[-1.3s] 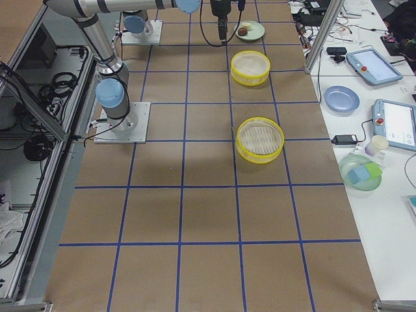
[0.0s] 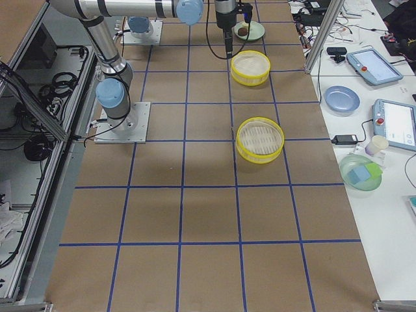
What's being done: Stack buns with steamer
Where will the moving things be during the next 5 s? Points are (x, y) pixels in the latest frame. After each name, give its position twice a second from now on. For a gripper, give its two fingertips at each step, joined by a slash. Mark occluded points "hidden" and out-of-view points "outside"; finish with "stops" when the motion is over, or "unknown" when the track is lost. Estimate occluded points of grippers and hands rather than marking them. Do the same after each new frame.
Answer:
yellow steamer tier: (259, 140) (259, 140) (259, 140) (259, 140) (259, 140) (259, 137) (257, 116) (254, 89) (253, 74) (253, 63) (254, 57)
white bun: (246, 25) (246, 25) (246, 25) (249, 23) (251, 21) (257, 23) (261, 36) hidden hidden hidden hidden
left gripper (near arm): (229, 58)/(229, 55) (244, 103)/(246, 99) (259, 145)/(262, 142) (261, 151)/(263, 148) (263, 156)/(263, 153) (265, 157)/(265, 154) (263, 134)/(263, 131) (255, 104)/(255, 101) (252, 88)/(252, 85) (251, 76)/(251, 73) (251, 71)/(251, 68)
right gripper (far arm): outside outside (249, 22)/(249, 19) (251, 22)/(250, 19) (252, 22)/(252, 19) (258, 26)/(256, 21) (262, 42)/(259, 37) (256, 54)/(252, 50) (254, 47)/(250, 43) (252, 34)/(250, 30) (249, 26)/(247, 23)

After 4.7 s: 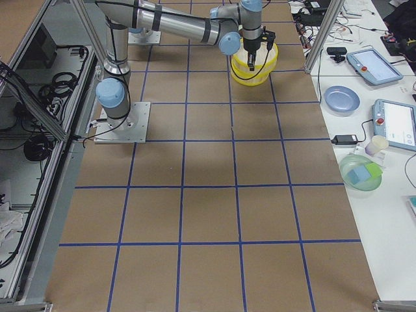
left gripper (near arm): (252, 70)/(252, 68) (250, 71)/(250, 68) (248, 72)/(249, 69) (247, 72)/(248, 70) (247, 72)/(247, 69) (246, 73)/(246, 68) (243, 67)/(243, 63) (240, 61)/(240, 57) (234, 55)/(234, 51) (223, 48)/(223, 44) (213, 40)/(213, 37)
right gripper (far arm): (250, 25)/(248, 21) (248, 27)/(246, 24) (246, 29)/(244, 26) (247, 27)/(245, 24) (252, 28)/(250, 25) (255, 40)/(253, 36) (257, 37)/(254, 34) (259, 34)/(256, 31) (260, 33)/(257, 29) outside outside

